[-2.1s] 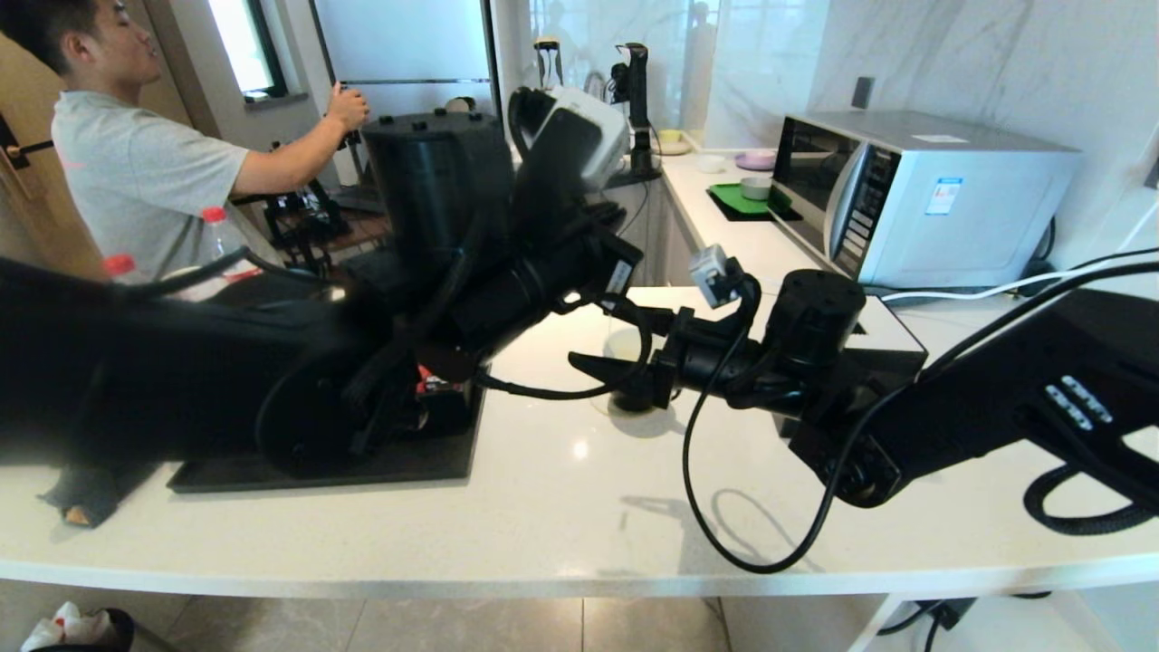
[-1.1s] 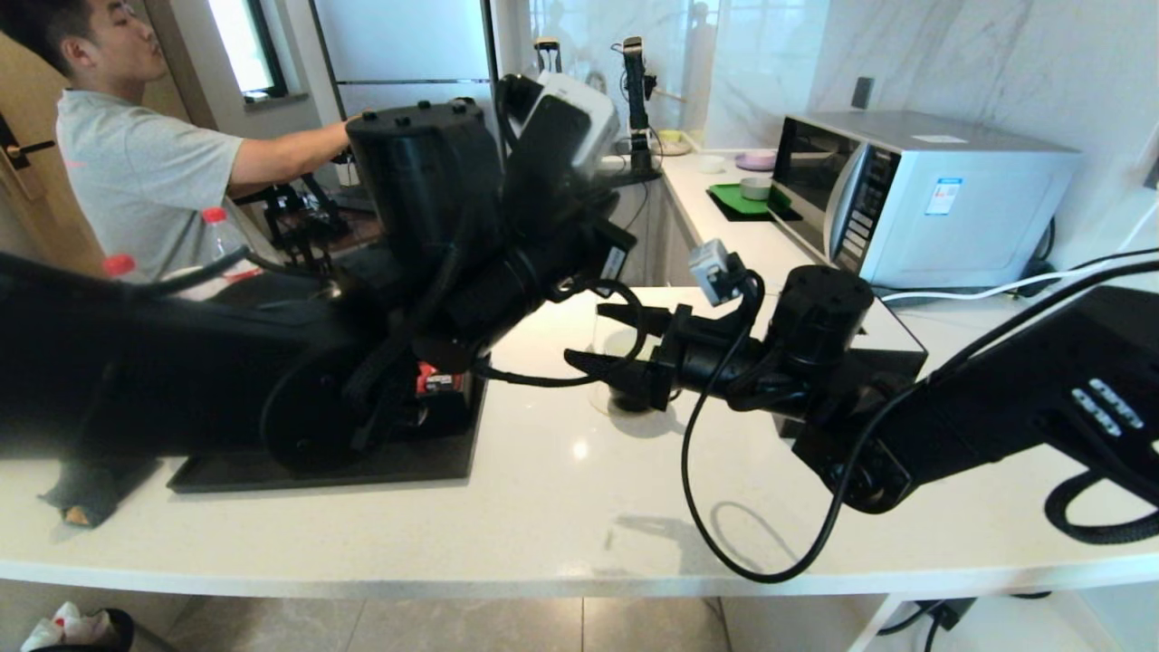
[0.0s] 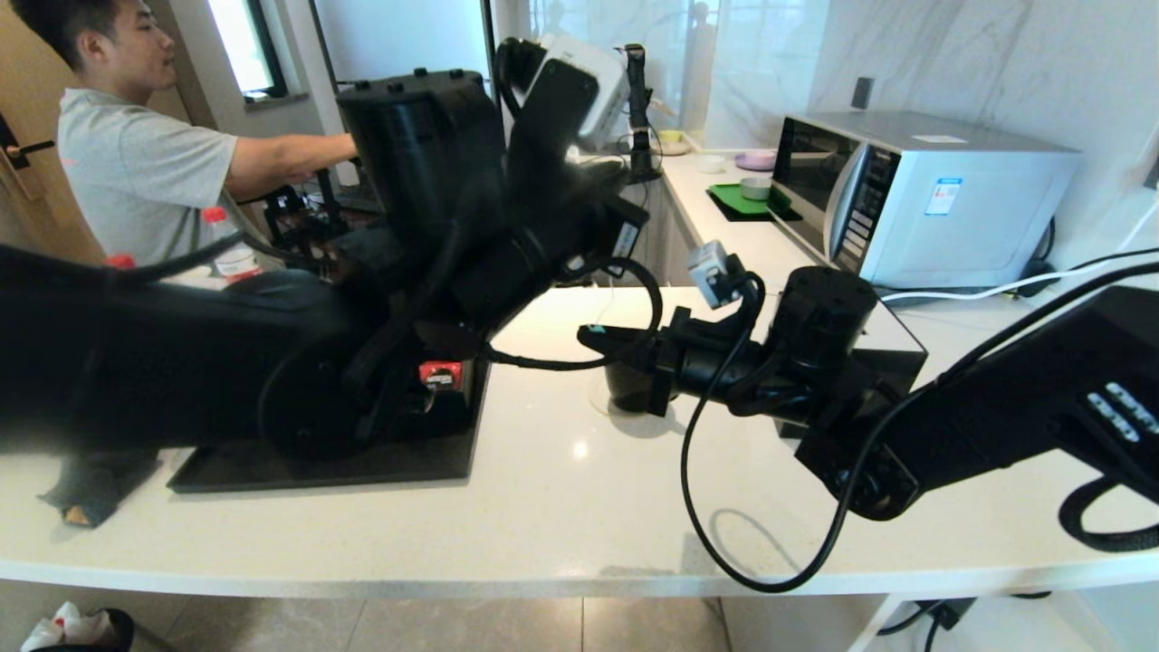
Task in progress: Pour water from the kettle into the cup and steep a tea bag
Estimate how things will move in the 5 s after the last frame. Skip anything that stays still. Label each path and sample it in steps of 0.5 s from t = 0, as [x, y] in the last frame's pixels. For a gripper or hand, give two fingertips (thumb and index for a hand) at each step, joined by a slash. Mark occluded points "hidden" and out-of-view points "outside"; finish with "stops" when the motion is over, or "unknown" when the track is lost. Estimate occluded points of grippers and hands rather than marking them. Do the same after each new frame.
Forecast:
tea bag: hidden hidden hidden hidden hidden [654, 303] [654, 334] [665, 331] [672, 327] [646, 369] [680, 301]
robot's left gripper: [618, 169]/[622, 171] [607, 232]/[611, 235] [616, 260]/[621, 262] [607, 268]/[612, 270] [601, 276]/[616, 284] [563, 285]/[634, 327] [533, 282]/[597, 317] [472, 327]/[475, 328] [336, 402]/[338, 403] [180, 484]/[184, 484] [85, 566]/[89, 566]
robot's right gripper: [578, 329]/[580, 328] [607, 303]/[608, 302] [611, 276]/[612, 275] [612, 261]/[613, 261] [613, 260]/[614, 259] [615, 257]/[616, 257] [631, 251]/[632, 250] [647, 242]/[648, 241] [664, 233]/[665, 232] [670, 231]/[671, 231] [674, 228]/[675, 228]

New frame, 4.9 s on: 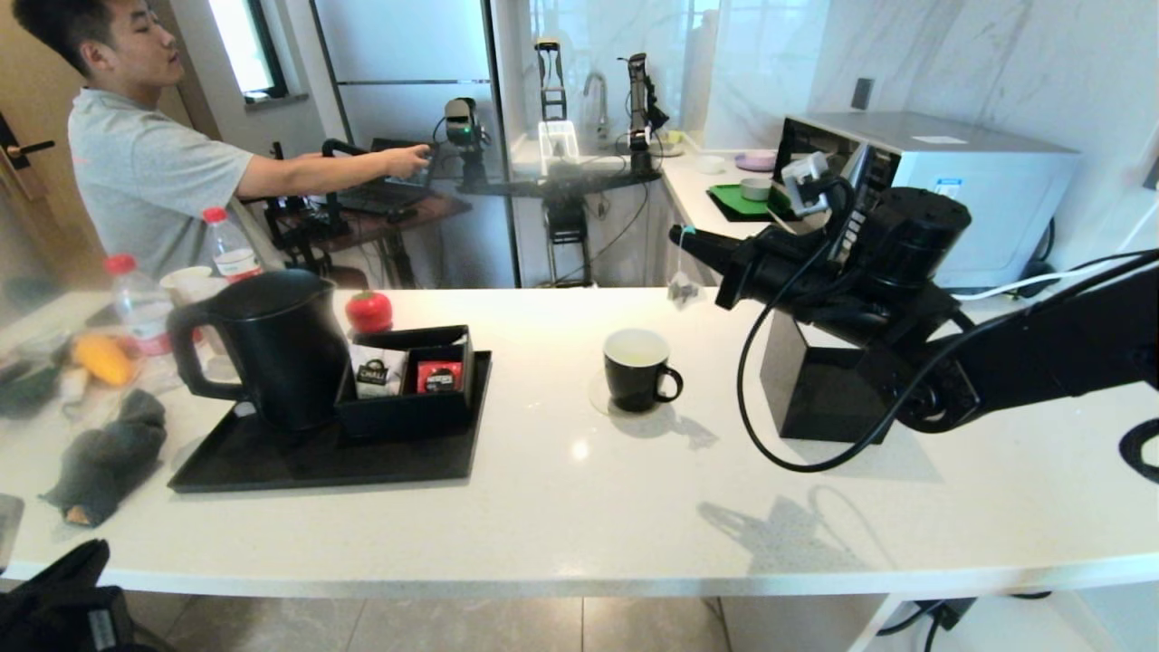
tea bag: [683, 288] [664, 377] [664, 349] [684, 303] [697, 384] [640, 329] [651, 378] [633, 369] [638, 365] [641, 362] hidden
hand on the right: [417, 150]/[431, 149] [418, 154]/[433, 154] [418, 156]/[433, 154] [418, 156]/[433, 154] [418, 154]/[433, 152] [418, 151]/[432, 150] [414, 147]/[429, 145] [414, 141]/[430, 141] [421, 134]/[434, 140] [430, 130]/[440, 141] [444, 136]/[451, 147]
robot's left gripper: [95, 551]/[99, 550] outside outside outside stops
robot's right gripper: [674, 229]/[675, 228] [673, 233]/[674, 232] [682, 235]/[683, 234] [687, 234]/[688, 233] [674, 248]/[675, 247] [662, 239]/[663, 238] [641, 274]/[641, 274] [639, 242]/[640, 241] [638, 241]/[639, 240] [635, 282]/[636, 282] [636, 314]/[637, 314]

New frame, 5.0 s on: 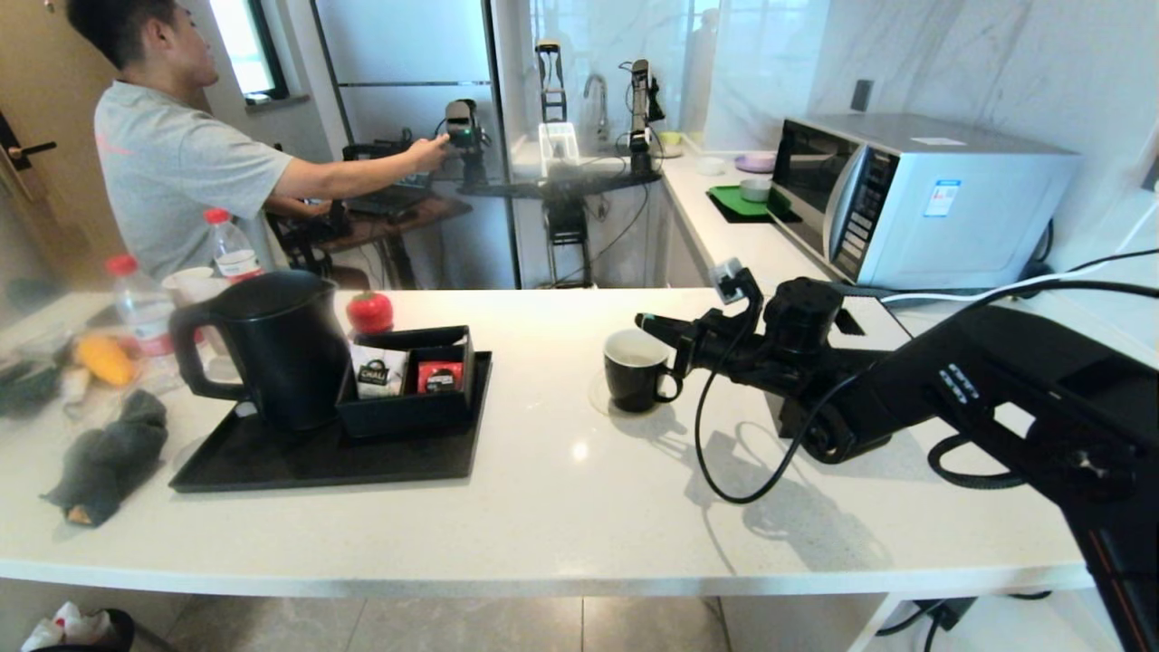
tea bag: hidden [636, 353] [641, 353] hidden [646, 348] [653, 315] [651, 338] [654, 360] [654, 356] [654, 351] [660, 345]
hand on the right: [444, 136]/[451, 147] [447, 136]/[454, 147] [449, 138]/[456, 149] [449, 139]/[456, 150] [433, 135]/[445, 143] [394, 129]/[417, 132] [373, 127]/[397, 131] [368, 123]/[392, 121] [375, 122]/[397, 121] [381, 122]/[403, 120] [387, 122]/[409, 120]
robot's right gripper: [636, 314]/[637, 314] [643, 252]/[644, 252] [648, 263]/[649, 263] [649, 308]/[650, 308] [649, 248]/[650, 248] [652, 208]/[653, 207] [651, 249]/[652, 249] [658, 309]/[659, 309] [660, 278]/[661, 278] [663, 227]/[664, 227] [669, 247]/[670, 246]

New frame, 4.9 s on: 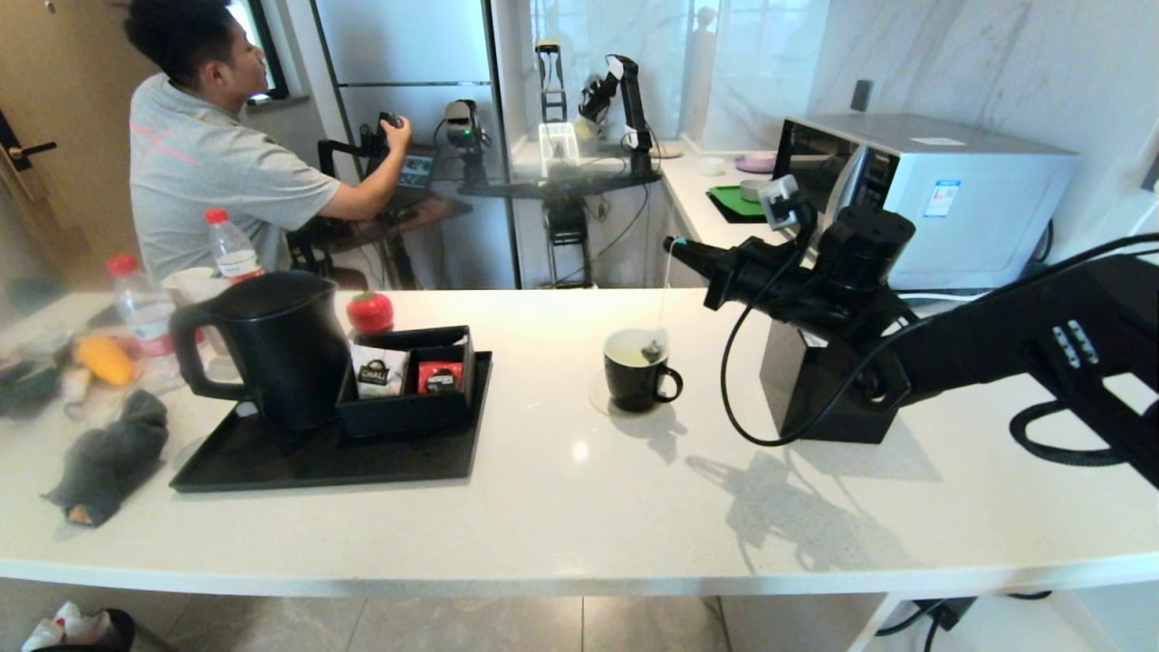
tea bag: [654, 348] [678, 337] [746, 302] [833, 268] [853, 292] [846, 317] [855, 317] [853, 322] stops
hand on the right: [386, 121]/[408, 120] [391, 123]/[413, 122] [396, 128]/[418, 131] [403, 141]/[421, 149] [409, 152]/[421, 160] [406, 149]/[419, 157] [396, 138]/[412, 147] [405, 146]/[421, 155] [406, 147]/[417, 157] [413, 154]/[425, 166] [397, 137]/[414, 147]
robot's right gripper: [668, 238]/[668, 238] [683, 241]/[683, 241] [761, 164]/[762, 164] [867, 121]/[868, 121] [886, 178]/[887, 178] [892, 208]/[893, 208] [898, 205]/[899, 205] [886, 225]/[887, 225] [874, 242]/[875, 242] stops

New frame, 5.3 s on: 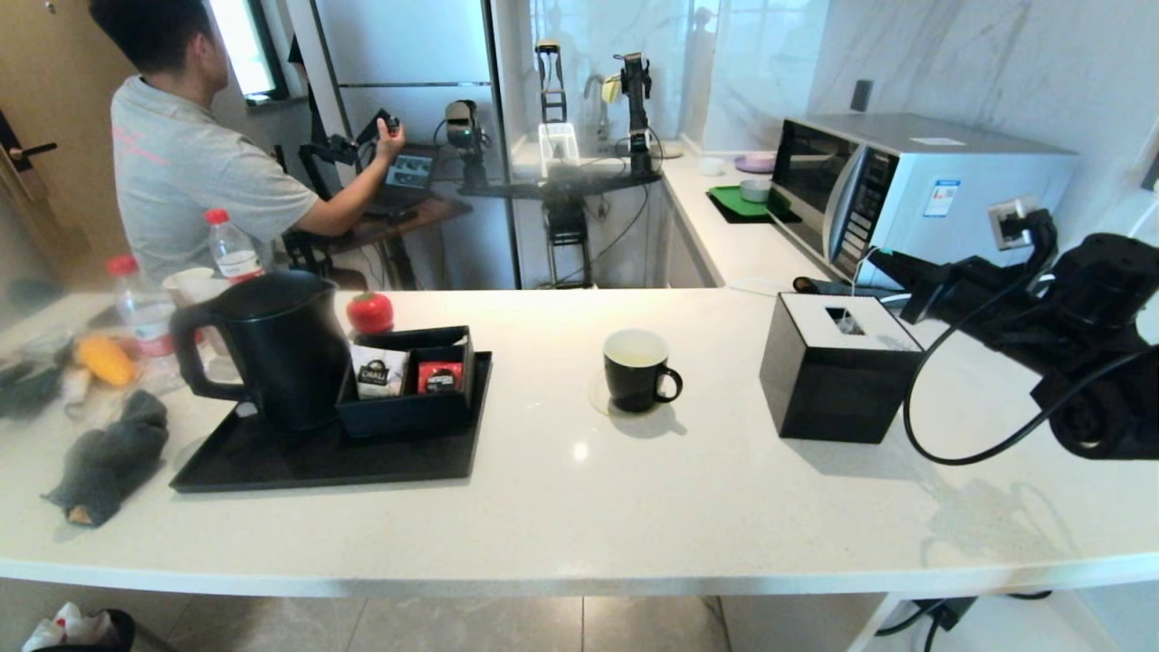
hand on the right: [382, 121]/[402, 129] [377, 111]/[399, 125] [369, 106]/[387, 122] [361, 102]/[380, 117] [356, 99]/[375, 113] [357, 95]/[376, 110] [363, 99]/[380, 115] [371, 104]/[388, 119] [382, 95]/[400, 112] [411, 114]/[423, 128] [423, 122]/[435, 136]
hand on the left: outside outside outside outside outside outside [286, 135]/[309, 147] [297, 134]/[317, 147] outside [322, 161]/[337, 167] outside
robot's right gripper: [871, 251]/[872, 251] [856, 249]/[878, 243] [862, 248]/[905, 237] [915, 263]/[972, 251] [944, 263]/[966, 259] [933, 236]/[934, 236] [904, 222]/[905, 223] [905, 270]/[906, 271] [872, 301]/[874, 301] [856, 310]/[858, 311] [861, 325]/[862, 326]

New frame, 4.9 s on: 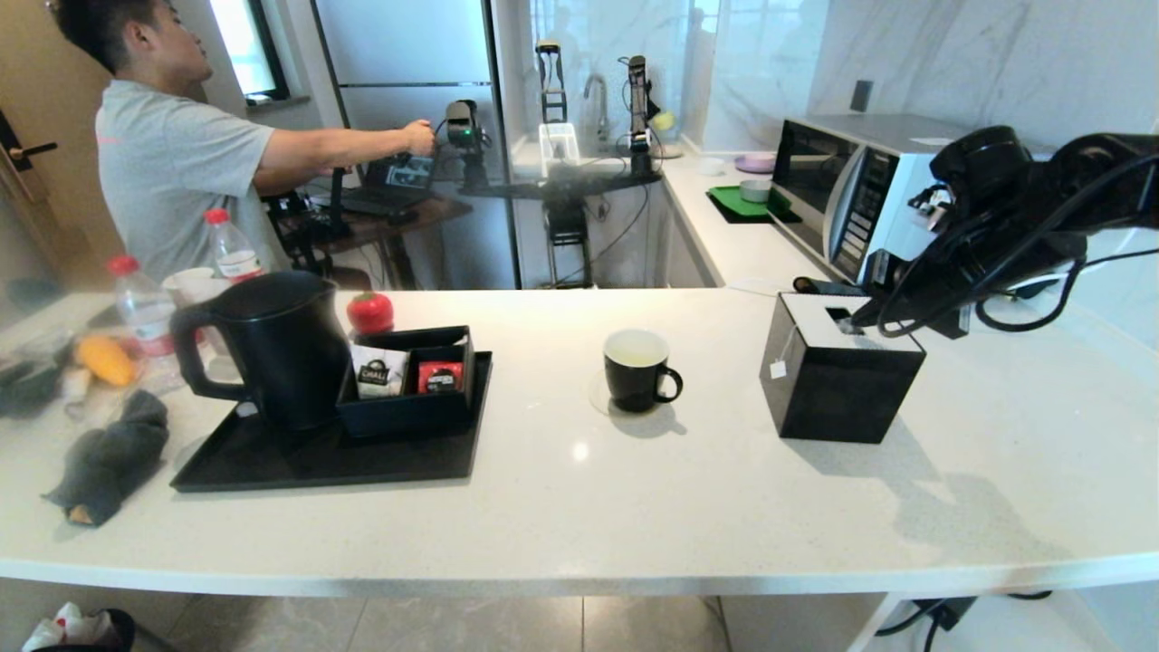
hand on the right: [422, 121]/[435, 136] [426, 123]/[438, 138] [426, 124]/[438, 137] [403, 111]/[419, 121] [374, 95]/[387, 112] [351, 101]/[367, 115] [368, 117]/[380, 129] [382, 125]/[395, 135] [390, 127]/[405, 136] stops
hand on the left: outside outside outside outside outside outside [279, 147]/[293, 152] [291, 145]/[304, 152] [305, 144]/[317, 153] [313, 146]/[323, 155] [319, 149]/[328, 158]
robot's right gripper: [858, 322]/[860, 323] [861, 331]/[863, 331] [856, 324]/[858, 325] [862, 308]/[863, 309] [942, 247]/[944, 247] [1091, 321]/[1094, 321] outside outside outside stops

